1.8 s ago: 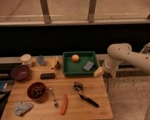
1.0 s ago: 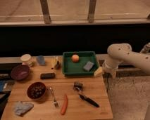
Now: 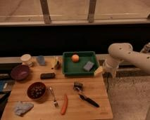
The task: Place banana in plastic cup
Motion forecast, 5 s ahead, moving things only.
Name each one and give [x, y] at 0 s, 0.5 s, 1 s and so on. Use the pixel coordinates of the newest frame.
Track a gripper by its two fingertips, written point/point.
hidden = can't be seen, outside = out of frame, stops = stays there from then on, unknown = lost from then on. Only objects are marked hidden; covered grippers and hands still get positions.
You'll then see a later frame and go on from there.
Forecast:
robot's right gripper: [95, 76]/[110, 76] [92, 70]/[107, 70] [81, 66]/[96, 64] [73, 64]/[87, 60] [73, 64]/[87, 60] [67, 64]/[80, 58] [61, 64]/[73, 57] [56, 63]/[67, 56] [56, 63]/[68, 57] [53, 64]/[64, 57] [50, 65]/[60, 58]

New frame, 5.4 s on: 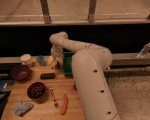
peeled banana: [55, 62] [55, 63] [55, 63] [53, 61] [51, 56] [49, 51] [45, 49] [44, 50] [43, 52] [41, 54] [39, 56]
robot's right gripper: [49, 66]/[59, 58] [48, 67]/[58, 59] [49, 66]/[55, 62] [52, 64]/[52, 64] [53, 59]/[53, 58] [48, 52]/[49, 51] [42, 50]/[43, 49] [43, 51]/[44, 51] [40, 52]/[41, 51] [38, 55]/[39, 54] [37, 57]/[37, 57]

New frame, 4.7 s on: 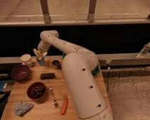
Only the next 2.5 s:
peeled banana: [40, 55] [38, 57] [38, 57] [39, 57] stops
robot's right gripper: [38, 56]/[38, 55] [36, 59]/[38, 56] [33, 61]/[39, 54] [34, 60]/[40, 52] [35, 56]/[41, 48] [37, 51]/[44, 42]

